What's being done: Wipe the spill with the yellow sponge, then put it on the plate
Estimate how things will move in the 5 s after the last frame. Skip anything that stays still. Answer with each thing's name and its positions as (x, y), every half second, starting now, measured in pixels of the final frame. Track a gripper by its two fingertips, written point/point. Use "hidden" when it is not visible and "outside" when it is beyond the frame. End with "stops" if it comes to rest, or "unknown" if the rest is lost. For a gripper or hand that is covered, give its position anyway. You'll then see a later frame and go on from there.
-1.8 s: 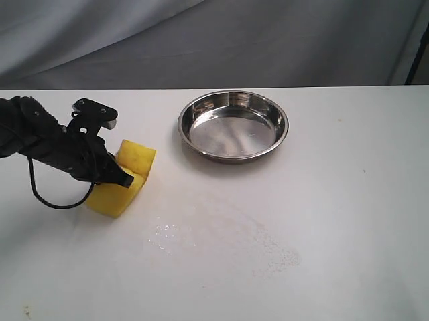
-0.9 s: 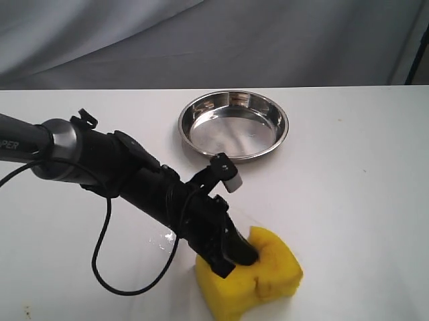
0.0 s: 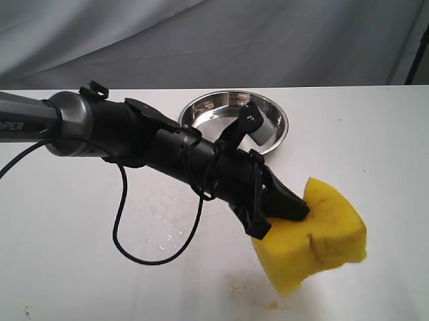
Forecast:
yellow sponge: (310, 235) (298, 294) (291, 290) (284, 285) (231, 237) (179, 196) (183, 156) (202, 116) (220, 95) (227, 106) (231, 121)
robot's left gripper: (309, 214)/(310, 215) (304, 286)/(304, 287) outside (283, 282)/(283, 282) (229, 235)/(230, 235) (178, 194)/(178, 194) (171, 117)/(172, 117) (183, 82)/(184, 82) (219, 67)/(220, 67) (229, 91)/(230, 91) (220, 93)/(252, 104)

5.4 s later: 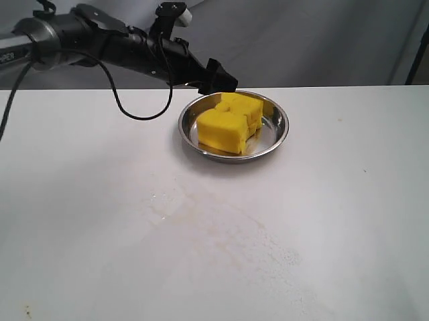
robot's left gripper: (208, 78)/(240, 88) (193, 72)/(216, 82) (145, 28)/(177, 45) (71, 47)/(108, 69) (1, 118)/(22, 140) (8, 163)/(8, 163) outside outside outside outside outside

